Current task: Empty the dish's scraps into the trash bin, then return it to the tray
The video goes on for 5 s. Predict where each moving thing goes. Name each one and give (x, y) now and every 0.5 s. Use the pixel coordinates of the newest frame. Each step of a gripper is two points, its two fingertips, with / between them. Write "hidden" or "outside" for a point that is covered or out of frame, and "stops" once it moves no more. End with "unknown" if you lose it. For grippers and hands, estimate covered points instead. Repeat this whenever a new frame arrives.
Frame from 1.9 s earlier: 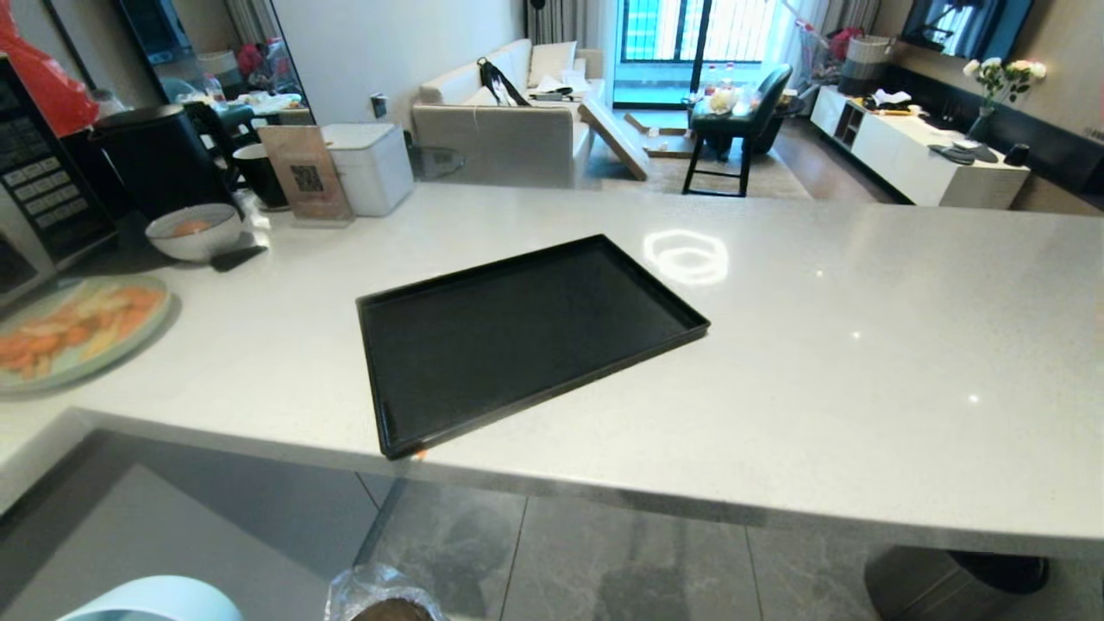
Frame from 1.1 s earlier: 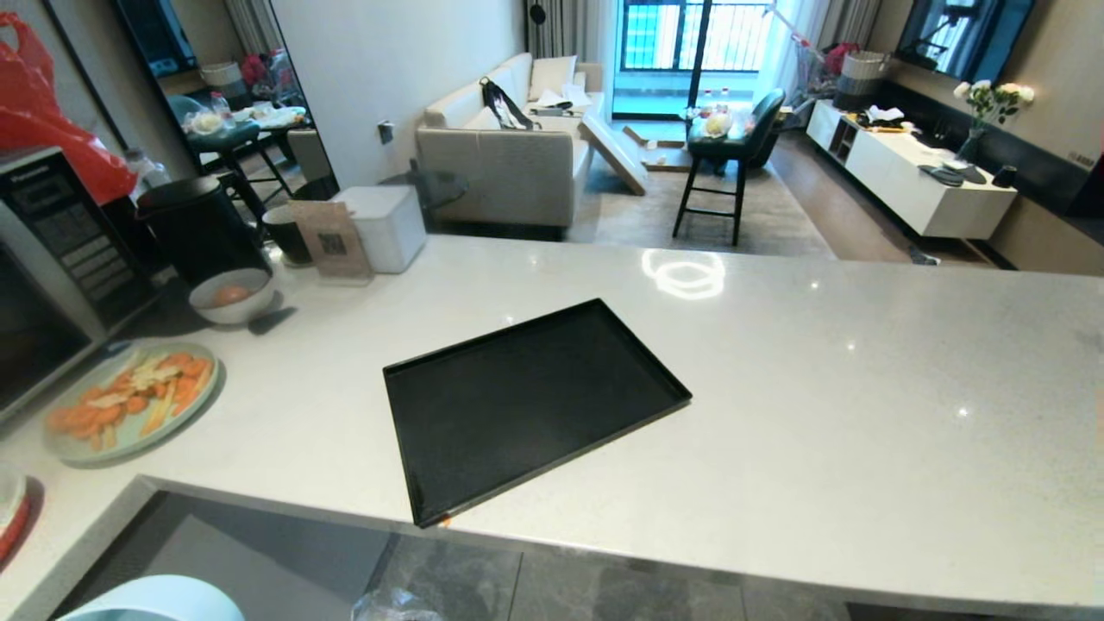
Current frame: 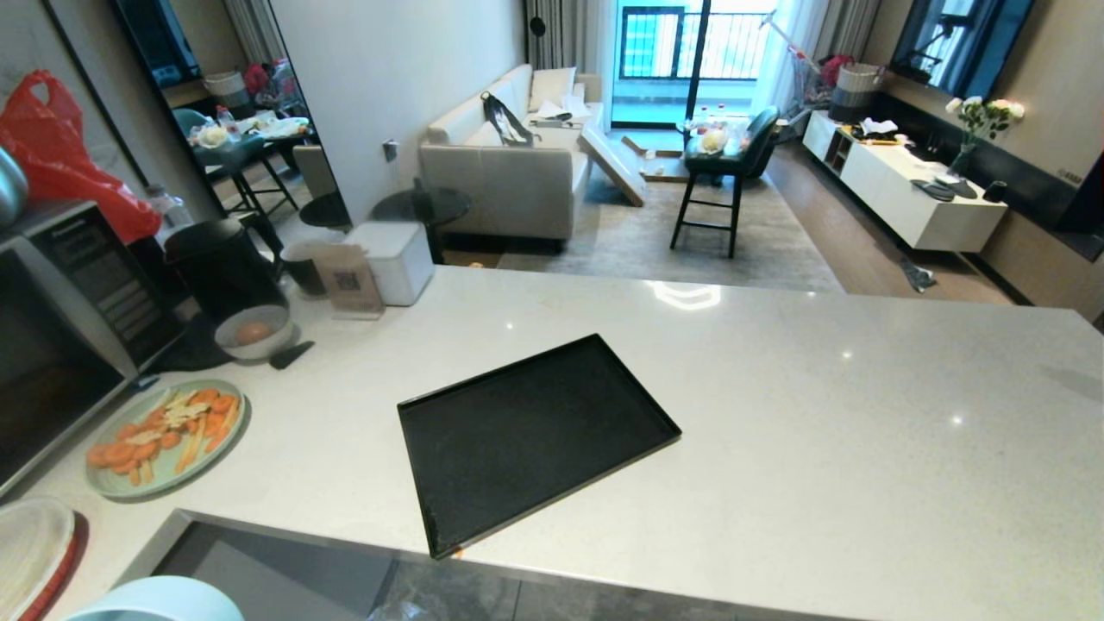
light blue bowl: (152, 604) (152, 604) (152, 604) (142, 600) (123, 577) (229, 461) (356, 410) (439, 434) (491, 447) (514, 434) (514, 432)
robot's left gripper: outside outside outside outside (23, 603)/(28, 604) (184, 407)/(187, 408) (334, 376)/(337, 377) (410, 416)/(412, 416) (471, 430)/(473, 430) (483, 415)/(485, 415) (487, 413)/(488, 413)

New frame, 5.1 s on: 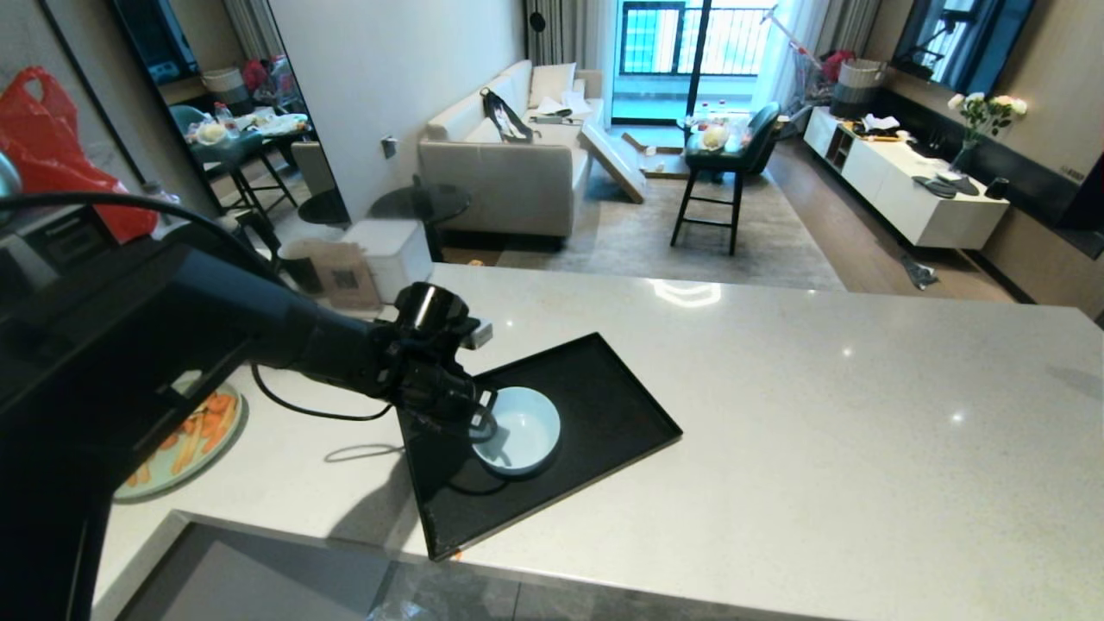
robot's left gripper: (487, 413)/(489, 414) (487, 416)/(489, 417) (471, 400)/(507, 411) (443, 369)/(498, 383) (345, 383)/(416, 397) (265, 443)/(283, 445) (162, 551)/(165, 551) outside outside outside outside

